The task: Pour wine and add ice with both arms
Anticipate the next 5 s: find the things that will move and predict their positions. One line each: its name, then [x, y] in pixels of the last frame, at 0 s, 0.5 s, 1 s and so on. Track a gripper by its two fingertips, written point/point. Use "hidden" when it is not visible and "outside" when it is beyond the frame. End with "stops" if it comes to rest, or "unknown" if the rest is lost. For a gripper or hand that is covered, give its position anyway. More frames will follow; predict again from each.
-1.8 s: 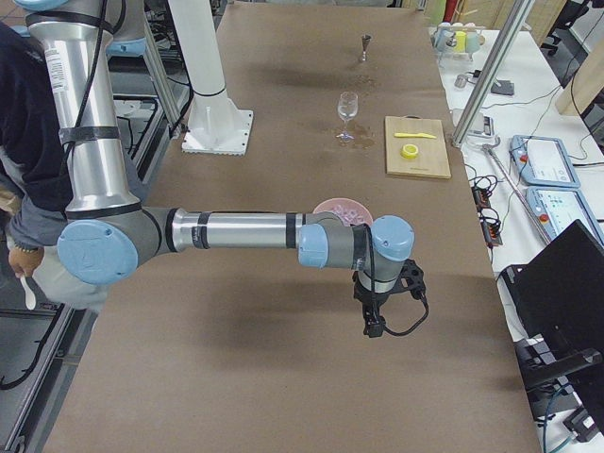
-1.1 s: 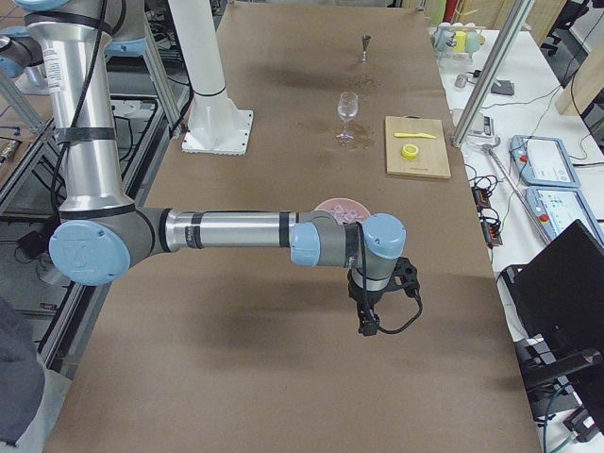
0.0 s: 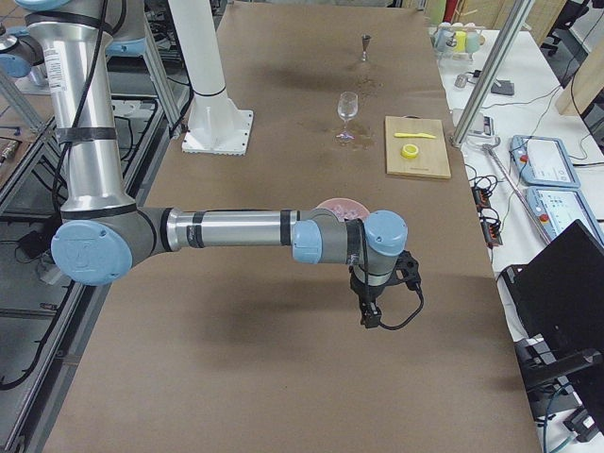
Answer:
robot's left gripper: outside outside outside/[350, 1] outside/[354, 4] [360, 5]/[357, 11] [360, 8]/[355, 13] [357, 12]/[352, 18] [358, 21]/[353, 28] [357, 29]/[353, 38] [356, 37]/[353, 46] [362, 41]/[361, 50]
robot's right gripper: [355, 290]/[365, 323] [355, 288]/[365, 320] [356, 283]/[367, 315] [357, 280]/[368, 312] [357, 279]/[367, 310] [356, 277]/[367, 309] [355, 276]/[366, 308] [354, 275]/[365, 306] [355, 273]/[365, 304] stops

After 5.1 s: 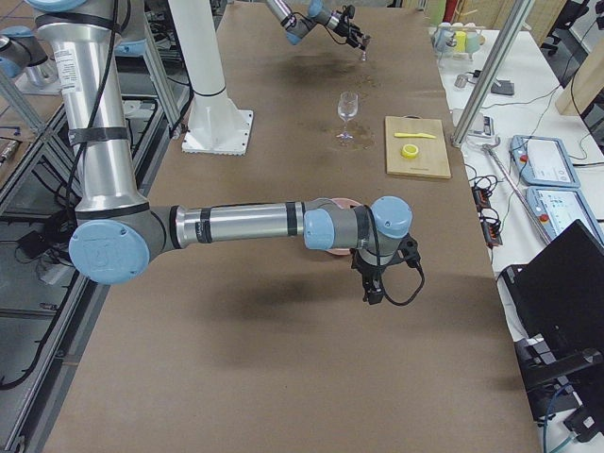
steel jigger: [365, 48] [365, 48] [365, 48] [367, 47] [374, 43] [375, 47] [369, 61] [363, 74] [356, 78] stops
robot's left gripper: [362, 42]/[361, 51] [362, 48]/[361, 57] [363, 50]/[361, 59] [364, 52]/[364, 57] [373, 48]/[372, 50] [381, 42]/[380, 44] [378, 56]/[376, 59] [362, 81]/[359, 84] [355, 86]/[352, 90] stops

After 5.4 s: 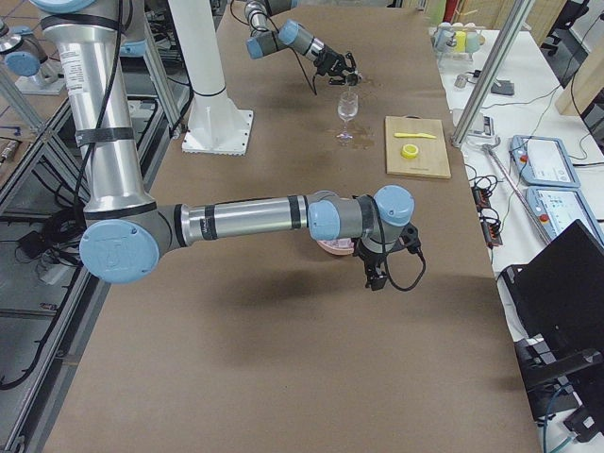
steel jigger: [354, 78] [354, 77] [354, 76] [354, 75] [356, 73] [362, 68] [368, 63] [372, 58] [366, 49] [362, 42] [359, 44]
robot's left gripper: [359, 80]/[355, 85] [358, 78]/[355, 83] [358, 76]/[355, 80] [358, 75]/[354, 78] [360, 73]/[356, 77] [368, 68]/[365, 73] [372, 66]/[370, 71] [373, 59]/[373, 62] [369, 50]/[368, 52] [359, 46]/[358, 48] [353, 45]/[352, 47]
robot's right gripper: [357, 257]/[369, 286] [356, 257]/[368, 286] [356, 257]/[368, 285] [358, 252]/[371, 280] [359, 248]/[373, 275] [363, 243]/[377, 270] [363, 238]/[378, 264] [362, 233]/[377, 258] [361, 233]/[376, 258] [361, 230]/[377, 255] [362, 227]/[378, 252]

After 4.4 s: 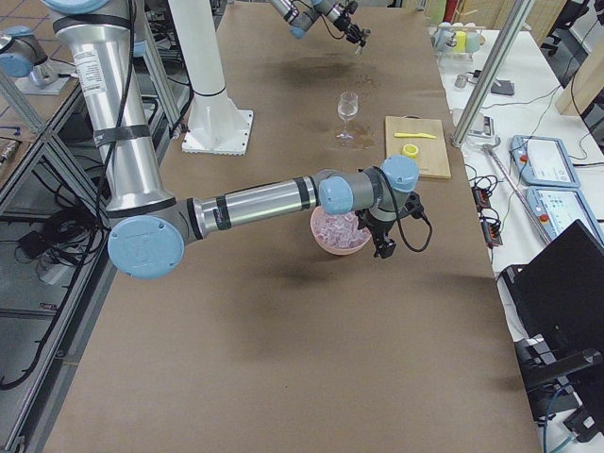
robot's left gripper: [362, 47]/[361, 49] [353, 45]/[352, 47] [353, 45]/[352, 47] [352, 40]/[348, 48] [347, 35]/[342, 42] [348, 18]/[345, 22] [344, 15]/[344, 17] [343, 12]/[340, 18] [339, 12]/[338, 18] stops
robot's right gripper: [361, 231]/[377, 256] [362, 228]/[378, 252] [362, 226]/[379, 251] [362, 224]/[379, 249] [363, 219]/[380, 243] [364, 217]/[380, 241] [368, 215]/[385, 237] [363, 205]/[379, 225] [350, 202]/[364, 222] [331, 206]/[343, 226] [329, 209]/[342, 228]

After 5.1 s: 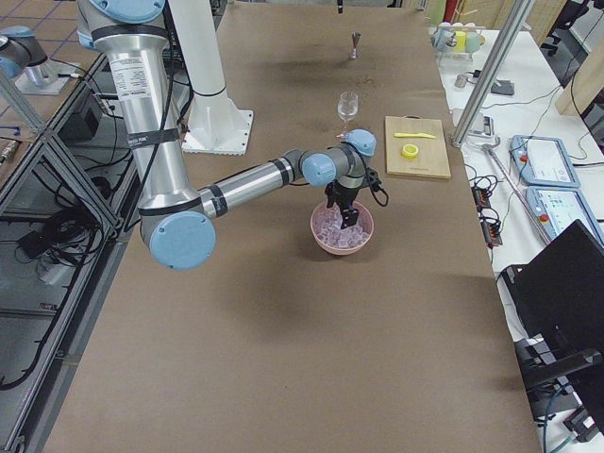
clear ice cube: [337, 224] [337, 224] [337, 223] [350, 190] [354, 139] [353, 117] [352, 95] [350, 99] [348, 109] stops
robot's right gripper: [330, 210]/[343, 229] [332, 216]/[343, 232] [337, 222]/[341, 228] [350, 200]/[353, 206] [353, 135]/[355, 141] [355, 90]/[355, 95] [353, 87]/[353, 92] [351, 90]/[351, 96] [356, 84]/[355, 101] [365, 119]/[367, 140] [368, 199]/[378, 225]

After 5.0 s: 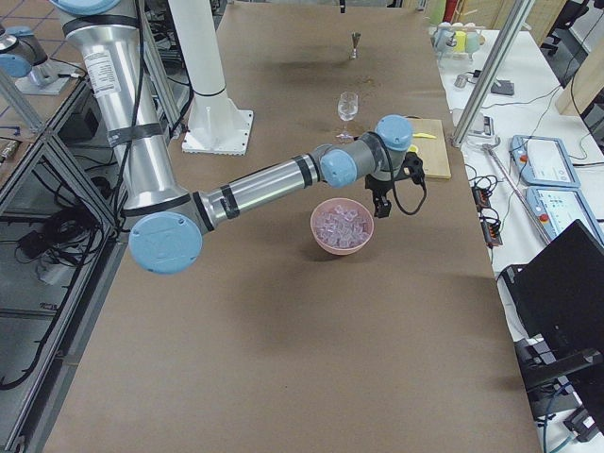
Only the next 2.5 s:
robot's left gripper: [340, 12]/[339, 16] [342, 11]/[340, 16] [347, 4]/[343, 11] stops
robot's right gripper: [368, 190]/[377, 216] [367, 256]/[381, 284] [368, 270]/[384, 299] [368, 273]/[384, 302] [366, 271]/[382, 300] [364, 267]/[380, 295]

